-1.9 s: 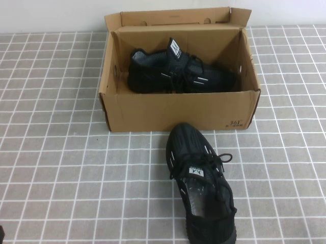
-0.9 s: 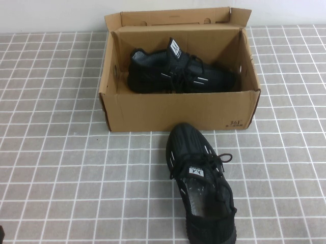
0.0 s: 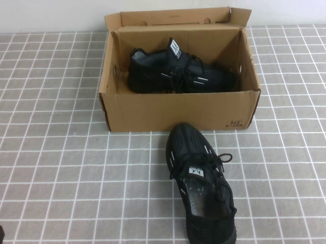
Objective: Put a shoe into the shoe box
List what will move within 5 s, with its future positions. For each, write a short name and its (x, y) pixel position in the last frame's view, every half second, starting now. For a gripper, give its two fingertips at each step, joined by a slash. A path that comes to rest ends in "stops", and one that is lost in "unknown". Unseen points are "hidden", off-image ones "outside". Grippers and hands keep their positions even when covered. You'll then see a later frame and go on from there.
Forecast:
black lace-up sneaker: (202, 185) (202, 185) (202, 185) (202, 185) (202, 185) (202, 185) (203, 189) (205, 194) (225, 168) (226, 173) (225, 175)
robot's right gripper: outside outside (234, 166)/(234, 166) (199, 198)/(201, 171) (192, 187)/(194, 157) (191, 176)/(193, 150) (197, 171)/(197, 167) (203, 160)/(203, 159) (216, 121)/(216, 120) (215, 125)/(215, 124) (213, 127)/(213, 126)

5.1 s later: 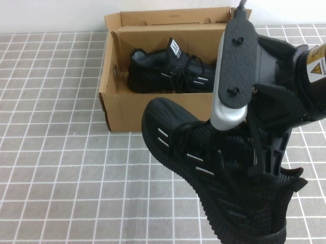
black lace-up sneaker: (225, 176) (225, 176) (221, 172) (216, 167) (211, 162) (210, 156) (210, 150) (215, 165) (226, 186) (219, 178) (216, 173)
robot's left gripper: outside outside (32, 192)/(32, 192) (84, 172)/(84, 172) (119, 171)/(119, 171) (139, 143)/(139, 143) (140, 140)/(140, 140) (96, 133)/(96, 133) (110, 126)/(110, 126) (102, 127)/(121, 134) (94, 101)/(111, 96)
robot's right gripper: (213, 127)/(213, 126) (213, 127)/(213, 127) (213, 128)/(213, 127) (213, 129)/(214, 128) (207, 118)/(207, 117) (189, 95)/(190, 94) (203, 103)/(203, 102) (201, 123)/(201, 122) (208, 144)/(207, 143) (204, 139)/(204, 138) (206, 141)/(206, 140)

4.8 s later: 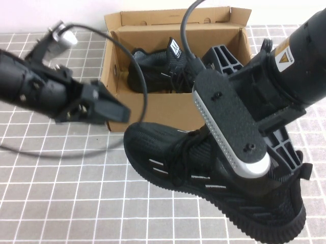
black lace-up sneaker: (219, 177) (211, 166) (201, 151) (194, 138) (198, 133) (205, 128) (205, 119) (205, 115) (208, 117) (208, 110) (205, 96)
robot's left gripper: (106, 118)/(124, 117) (104, 92)/(119, 83) (104, 93)/(119, 81) (124, 98)/(138, 84) (125, 103)/(138, 93) (124, 102)/(137, 92) (127, 97)/(138, 87) (128, 94)/(132, 91) (131, 88)/(134, 85) (129, 74)/(132, 71) (128, 64)/(131, 60)
robot's right gripper: (205, 140)/(205, 140) (201, 127)/(200, 126) (189, 107)/(188, 106) (183, 94)/(182, 93) (183, 93)/(183, 92) (191, 89)/(191, 88) (195, 83)/(195, 82) (192, 79)/(191, 79) (197, 81)/(196, 59) (212, 84)/(212, 52) (232, 85)/(231, 48)

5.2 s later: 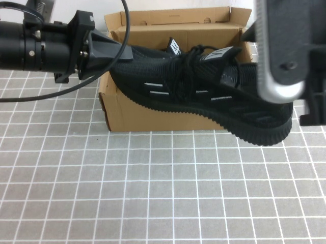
black lace-up sneaker: (204, 91) (196, 72) (199, 41) (189, 40) (179, 40) (181, 46) (187, 61) (193, 45) (195, 39) (193, 55) (190, 67)
robot's left gripper: (127, 60)/(130, 56) (118, 46)/(121, 42) (129, 33)/(131, 29) (128, 39)/(130, 35) (111, 14)/(114, 10) (113, 30)/(116, 26) (123, 55)/(125, 51) (135, 50)/(137, 46) (125, 47)/(127, 43) (127, 55)/(129, 51) (132, 56)/(135, 53)
robot's right gripper: (248, 81)/(248, 43) outside outside outside outside outside outside outside outside outside outside

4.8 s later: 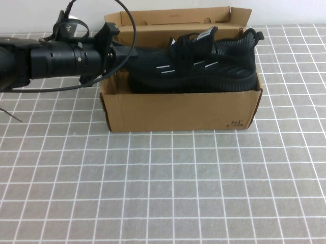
black lace-up sneaker: (192, 65) (188, 70) (184, 78) (176, 96) stops
robot's left gripper: (133, 56)/(135, 52) (133, 59)/(135, 55) (118, 64)/(124, 54) (95, 49)/(97, 39) (133, 46)/(133, 46) (163, 55)/(163, 55) (147, 67)/(147, 67) (104, 52)/(104, 52) outside outside (5, 186)/(5, 186)
robot's right gripper: outside outside outside (310, 38)/(310, 38) (280, 47)/(280, 47) (298, 45)/(298, 45) (313, 32)/(313, 32) (282, 60)/(282, 60) (319, 63)/(319, 63) outside outside

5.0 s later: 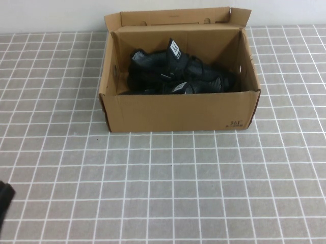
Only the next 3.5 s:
robot's left gripper: (5, 186)/(5, 186) (37, 217)/(37, 217) (41, 228)/(41, 228) (41, 229)/(41, 229) (41, 229)/(41, 229) (41, 229)/(41, 229) (41, 229)/(41, 229) outside

